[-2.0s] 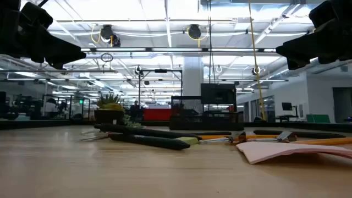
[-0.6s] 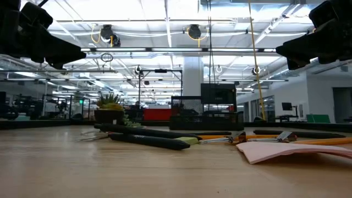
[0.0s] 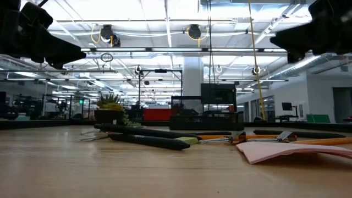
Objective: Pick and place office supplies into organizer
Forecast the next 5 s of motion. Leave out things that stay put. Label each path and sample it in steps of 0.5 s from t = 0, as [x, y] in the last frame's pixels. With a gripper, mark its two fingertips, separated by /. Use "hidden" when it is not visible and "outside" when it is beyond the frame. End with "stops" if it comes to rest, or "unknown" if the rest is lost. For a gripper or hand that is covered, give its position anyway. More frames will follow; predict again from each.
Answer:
robot's left gripper: [86, 56]/[80, 50] [86, 56]/[80, 50] [87, 49]/[82, 38] [87, 46]/[85, 30] [86, 47]/[82, 32] [83, 55]/[79, 40] [83, 55]/[77, 41] [84, 70]/[81, 59] [83, 85]/[81, 76] [96, 51]/[93, 41] [95, 59]/[92, 51]
robot's right gripper: [276, 45]/[272, 48] [263, 52]/[264, 58] [256, 61]/[257, 67] [248, 43]/[248, 52] [222, 27]/[222, 37] [198, 20]/[199, 32] [151, 29]/[154, 38] [139, 76]/[144, 80] [130, 80]/[137, 82] [122, 99]/[129, 99] [109, 105]/[119, 104]

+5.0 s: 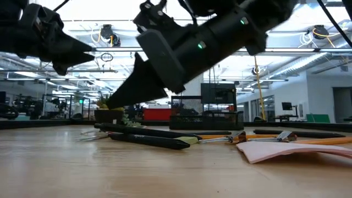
black pen: [147, 132] [147, 132] [147, 132] [142, 132] [141, 132] [138, 127] [128, 106] [125, 86] [148, 77] [171, 68] [186, 65]
robot's right gripper: [109, 105]/[119, 104] [109, 111]/[118, 112] [105, 117]/[115, 117] [91, 140]/[102, 136] [94, 139]/[100, 137] [86, 127]/[90, 127] [82, 89]/[86, 90] [91, 60]/[94, 61] [111, 57]/[113, 58] [154, 42]/[156, 42] [180, 46]/[182, 47]

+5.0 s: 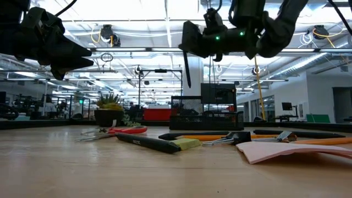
black pen: [186, 65] [191, 68] [191, 73] [190, 84] [186, 100] [184, 108] stops
robot's right gripper: [180, 46]/[182, 47] [187, 51]/[188, 51] [186, 57]/[187, 58] [184, 68]/[185, 68] [183, 68]/[186, 69] [165, 53]/[167, 55] [159, 69]/[160, 71] [172, 87]/[170, 90] [189, 95]/[188, 99] [225, 40]/[220, 47] [251, 55]/[245, 62]

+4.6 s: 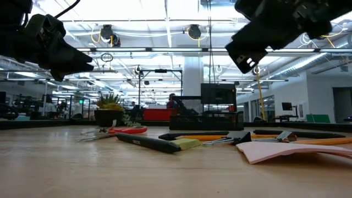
robot's left gripper: [94, 68]/[92, 61] [93, 67]/[89, 59] [90, 90]/[85, 82] [108, 103]/[103, 101] [110, 121]/[104, 122] [113, 122]/[105, 120] [111, 132]/[104, 134] [112, 134]/[108, 136] [112, 134]/[108, 136] [114, 132]/[111, 133] [114, 132]/[111, 133]
robot's right gripper: [232, 39]/[227, 47] [252, 63]/[246, 69] [246, 58]/[241, 64] [244, 55]/[239, 60] [243, 56]/[238, 62] [243, 58]/[238, 63] [243, 60]/[238, 64] [243, 60]/[238, 64] [240, 62]/[236, 67] stops

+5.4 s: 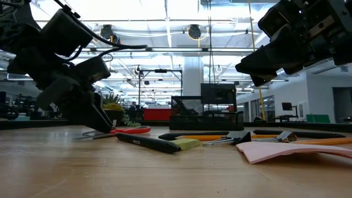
binder clip with silver handles: [99, 131] [111, 119] [133, 102] [155, 85] [172, 81] [183, 105] [188, 113] [186, 124] stops
robot's left gripper: [114, 131]/[111, 132] [127, 117]/[124, 116] [152, 90]/[154, 86] [176, 67]/[179, 62] [178, 83]/[180, 79] [189, 106]/[193, 103] [188, 106]/[191, 106] [187, 108]/[189, 107] [170, 105]/[170, 103] [144, 85]/[143, 81] [112, 75]/[109, 70]
robot's right gripper: [240, 62]/[235, 67] [237, 64]/[233, 68] [236, 64]/[233, 68] [235, 65]/[232, 69] [234, 65]/[231, 69] [232, 66]/[230, 70] [232, 66]/[230, 70] [232, 66]/[230, 70] [234, 72]/[232, 75] [234, 71]/[231, 75] [215, 40]/[214, 45]

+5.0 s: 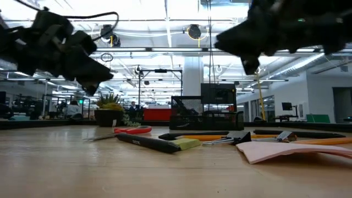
red-handled scissors: [120, 133] [120, 133] [120, 133] [121, 133] [122, 133] [125, 133] [126, 133] [143, 132] [146, 132] [147, 111] [148, 85]
black pen: [195, 135] [195, 135] [195, 135] [195, 135] [195, 135] [195, 135] [195, 135] [205, 134] stops
robot's left gripper: [112, 75]/[109, 70] [106, 75]/[102, 70] [104, 72]/[99, 67] [103, 66]/[97, 61] [102, 68]/[97, 63] [102, 69]/[96, 63] [102, 69]/[97, 63] [102, 70]/[97, 64] [101, 72]/[96, 66] [100, 74]/[95, 69] [109, 70]/[106, 63]
robot's right gripper: [215, 40]/[214, 45] [158, 79]/[161, 83] [152, 96]/[156, 97] [141, 121]/[146, 121] [144, 122]/[149, 122] [151, 125]/[155, 125] [151, 126]/[155, 126] [148, 134]/[152, 133] [147, 135]/[148, 134] [135, 113]/[135, 113] [141, 78]/[142, 78]

